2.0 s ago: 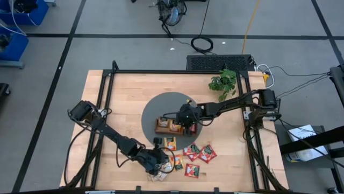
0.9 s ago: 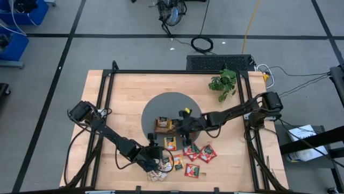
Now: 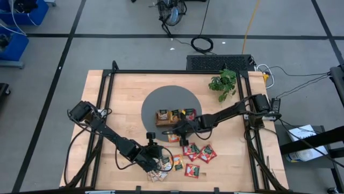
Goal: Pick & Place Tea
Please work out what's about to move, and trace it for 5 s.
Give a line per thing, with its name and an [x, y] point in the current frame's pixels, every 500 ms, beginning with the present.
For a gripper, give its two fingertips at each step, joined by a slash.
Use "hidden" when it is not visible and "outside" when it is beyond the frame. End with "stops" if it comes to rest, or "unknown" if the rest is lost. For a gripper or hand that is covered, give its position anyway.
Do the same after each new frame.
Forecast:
beige tea packet: [154, 175] [154, 175] [154, 175] [154, 175] [154, 175] [154, 175] [154, 175] [154, 175] [154, 172] [154, 169] [154, 165]
robot's left gripper: [163, 146]/[163, 147] [163, 142]/[163, 143] [157, 139]/[157, 140] [156, 141]/[156, 142] [158, 136]/[158, 137] [159, 137]/[159, 138] [158, 139]/[159, 140] [163, 147]/[163, 148] [163, 169]/[163, 170] [161, 187]/[161, 188] [158, 180]/[159, 181]
robot's right gripper: [172, 131]/[172, 131] [171, 134]/[171, 134] [173, 121]/[173, 120] [173, 117]/[172, 113] [172, 114]/[171, 109] [171, 111]/[170, 107] [180, 116]/[179, 113] [197, 134]/[197, 134] [197, 140]/[197, 140] [195, 143]/[195, 143] [189, 152]/[189, 152]

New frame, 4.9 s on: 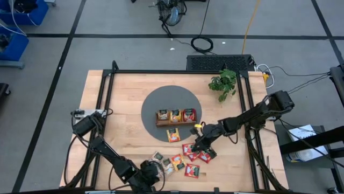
beige tea packet: [157, 157] [156, 155] [155, 154] [155, 154] [155, 153] stops
beige tea packet: [161, 172] [163, 170] [163, 170] [163, 170] [163, 170] [164, 169] [165, 168] [166, 167] stops
beige tea packet: [154, 166] [155, 163] [154, 162] [153, 161] [154, 160] [154, 160] [154, 159] [155, 159] [155, 158] hidden hidden
robot's left gripper: [159, 180]/[159, 181] [158, 172]/[158, 173] [156, 169]/[156, 170] [155, 169]/[155, 169] [156, 168]/[156, 169] [156, 167]/[157, 168] [157, 165]/[158, 166] [159, 162]/[159, 163] [162, 161]/[163, 162] [156, 162]/[156, 163] [154, 157]/[155, 157]
robot's right gripper: [191, 151]/[191, 151] [184, 157]/[183, 156] [172, 158]/[170, 155] [160, 158]/[159, 154] [160, 153]/[158, 149] stops

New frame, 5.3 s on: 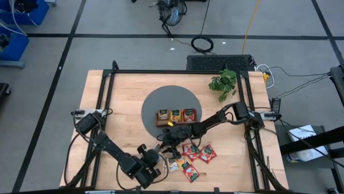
robot's left gripper: [156, 155]/[156, 156] [156, 157]/[157, 158] [158, 154]/[159, 155] [160, 154]/[160, 155] [159, 156]/[159, 156] [159, 156]/[159, 157] [162, 162]/[162, 163] [158, 164]/[158, 165] [169, 169]/[169, 170] [163, 165]/[164, 166] [158, 164]/[159, 165]
robot's right gripper: [160, 152]/[159, 148] [160, 146]/[159, 142] [163, 152]/[161, 148] [162, 152]/[160, 148] [163, 150]/[162, 146] [163, 149]/[162, 149] [163, 150]/[163, 150] [167, 154]/[167, 153] [176, 162]/[173, 158] [173, 160]/[170, 156] [171, 160]/[168, 156]

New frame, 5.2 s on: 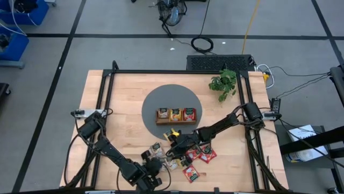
robot's left gripper: [158, 164]/[159, 164] [157, 164]/[157, 165] [160, 166]/[160, 167] [156, 156]/[156, 156] stops
robot's right gripper: [170, 159]/[168, 155] [163, 146]/[162, 141] [164, 145]/[163, 141] [164, 144]/[163, 140] [164, 146]/[163, 141] [165, 144]/[164, 140] [163, 151]/[162, 147] [166, 153]/[164, 150] [167, 153]/[165, 150] [163, 149]/[162, 146] [164, 150]/[163, 146]

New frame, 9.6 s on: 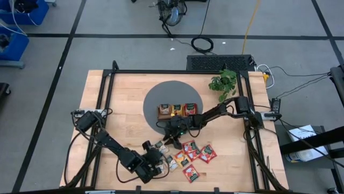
beige tea packet: [161, 147] [161, 148] [161, 149] [163, 150] [164, 150] [174, 148] [183, 148] [181, 148] [179, 149] [177, 149] [176, 149]
beige tea packet: [150, 150] [150, 150] [150, 150] [150, 150] [150, 150] [150, 150] hidden hidden hidden [145, 167] [145, 167]
robot's left gripper: [159, 153]/[159, 154] [158, 154]/[158, 154] [158, 153]/[159, 154] [160, 160]/[160, 161] [157, 157]/[157, 158] [162, 148]/[162, 149] [169, 140]/[172, 149] [173, 142]/[176, 154] [176, 142]/[178, 151] [177, 147]/[177, 148] [174, 148]/[174, 148]
robot's right gripper: [163, 144]/[162, 140] [165, 150]/[163, 146] [164, 149]/[164, 148] [164, 148]/[163, 148] [164, 149]/[164, 149] [176, 143]/[176, 143] [185, 147]/[185, 147] [181, 149]/[181, 149] [179, 149]/[179, 149] [180, 149]/[179, 148] [181, 148]/[179, 142]

